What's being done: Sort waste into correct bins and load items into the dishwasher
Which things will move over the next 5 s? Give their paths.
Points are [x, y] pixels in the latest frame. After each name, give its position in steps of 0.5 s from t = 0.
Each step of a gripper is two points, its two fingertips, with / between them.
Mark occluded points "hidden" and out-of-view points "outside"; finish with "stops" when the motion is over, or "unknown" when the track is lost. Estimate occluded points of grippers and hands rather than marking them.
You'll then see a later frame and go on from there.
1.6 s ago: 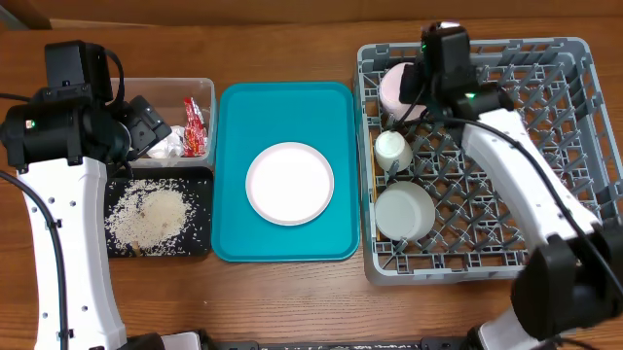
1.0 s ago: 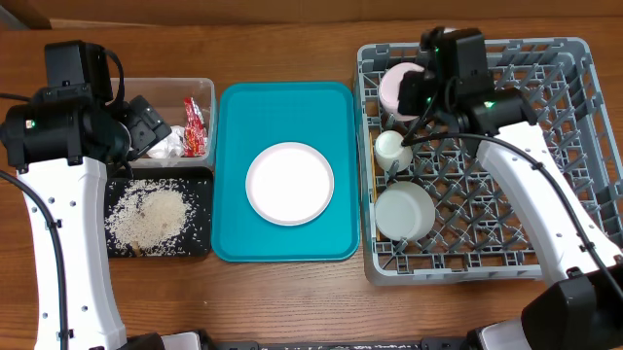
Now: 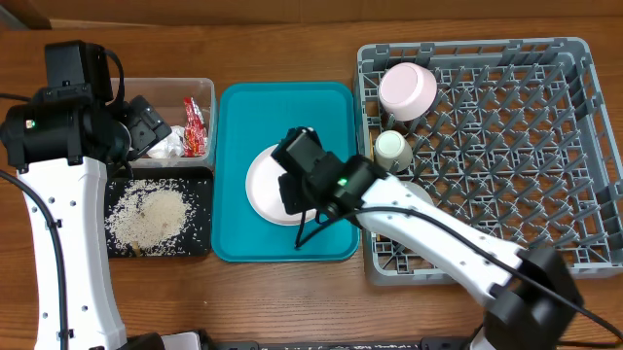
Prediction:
pale pink plate: [289, 184] [288, 186] [287, 188] [285, 191] [282, 196] [278, 200] stops
robot's right gripper: [291, 191]/[304, 187] [288, 202]/[300, 198] [278, 218]/[278, 218] [255, 232]/[256, 232] [261, 234]/[265, 232] [263, 232]/[265, 231] [286, 223]/[286, 223] [313, 193]/[324, 190] [322, 197]/[334, 195] [321, 196]/[333, 194] [315, 199]/[327, 197]

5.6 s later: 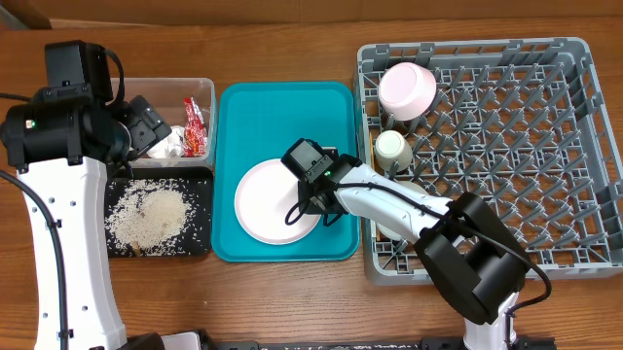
pale pink plate: [278, 202] [277, 202] [276, 203] [344, 173] [458, 121] [476, 122] [465, 130] [451, 137] stops
robot's right gripper: [315, 202]/[324, 201] [312, 199]/[321, 198] [316, 198]/[316, 198] [352, 161]/[352, 161] [513, 120]/[514, 120] [528, 130]/[528, 130] [513, 140]/[513, 140] [493, 133]/[497, 133] [488, 129]/[509, 128] [446, 109]/[492, 111] [376, 123]/[429, 122]

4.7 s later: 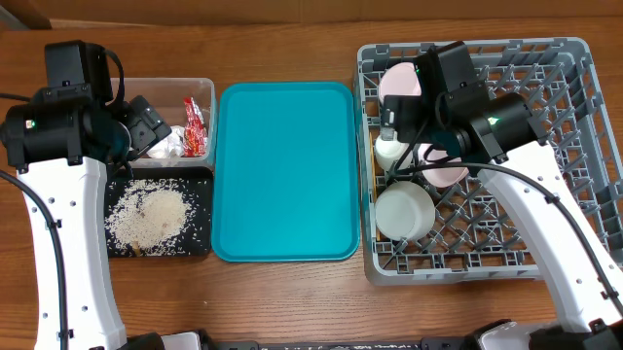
robot's right gripper: [390, 117]/[445, 116] [374, 124]/[427, 122] [374, 124]/[427, 122] [432, 126]/[494, 121] [514, 194]/[578, 190] [513, 195]/[570, 183] [487, 192]/[540, 178] [464, 190]/[513, 180] [442, 199]/[487, 193] [434, 204]/[483, 193] [434, 205]/[487, 190]

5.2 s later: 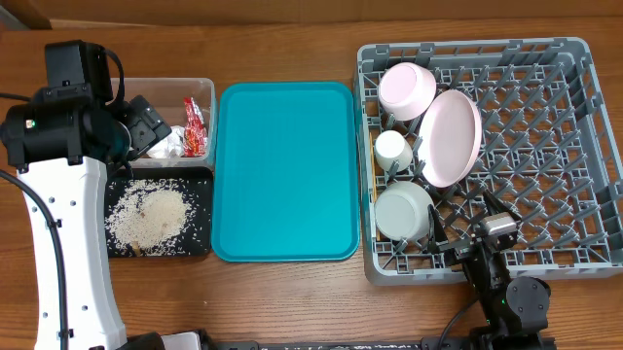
robot's left gripper: [105, 170]/[153, 132] [105, 170]/[153, 132] [105, 170]/[153, 132] [68, 202]/[121, 154] [64, 320]/[121, 270] [88, 346]/[143, 305] [115, 305]/[164, 275] [117, 212]/[169, 212] [152, 200]/[196, 196] [163, 208]/[202, 196] [160, 212]/[208, 202]

